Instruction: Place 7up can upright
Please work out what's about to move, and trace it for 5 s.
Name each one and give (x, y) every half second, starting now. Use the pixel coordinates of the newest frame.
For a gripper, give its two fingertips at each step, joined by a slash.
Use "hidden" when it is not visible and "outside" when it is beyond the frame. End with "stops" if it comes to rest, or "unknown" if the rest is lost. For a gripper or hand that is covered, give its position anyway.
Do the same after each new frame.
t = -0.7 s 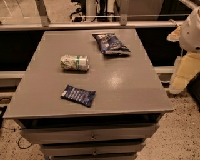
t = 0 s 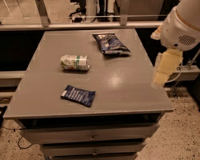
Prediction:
white and green 7up can: (75, 63) (75, 63) (75, 63) (75, 63) (75, 63) (75, 63) (75, 63) (75, 63) (74, 64) (75, 51) (82, 38)
robot gripper with yellow fingers: (156, 87)/(152, 37) (130, 79)/(129, 36) (104, 71)/(106, 35) (82, 65)/(87, 35) (72, 67)/(77, 38) (67, 70)/(73, 42) (66, 72)/(71, 48) (66, 72)/(70, 53) (67, 72)/(69, 58) (67, 58)/(70, 44) (73, 43)/(77, 29)

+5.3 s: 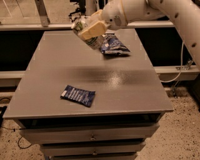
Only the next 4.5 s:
white and green 7up can: (88, 33) (100, 36) (104, 36) (104, 40) (103, 45) (102, 52) (102, 58) (101, 60) (105, 60) (104, 60)
robot gripper with yellow fingers: (79, 36)/(85, 21) (93, 37)/(98, 24) (98, 37)/(103, 24) (98, 41)/(103, 28) (98, 47)/(103, 34) (98, 54)/(102, 41) (97, 62)/(102, 48) (97, 63)/(100, 50) (97, 68)/(102, 48) (106, 73)/(108, 44)

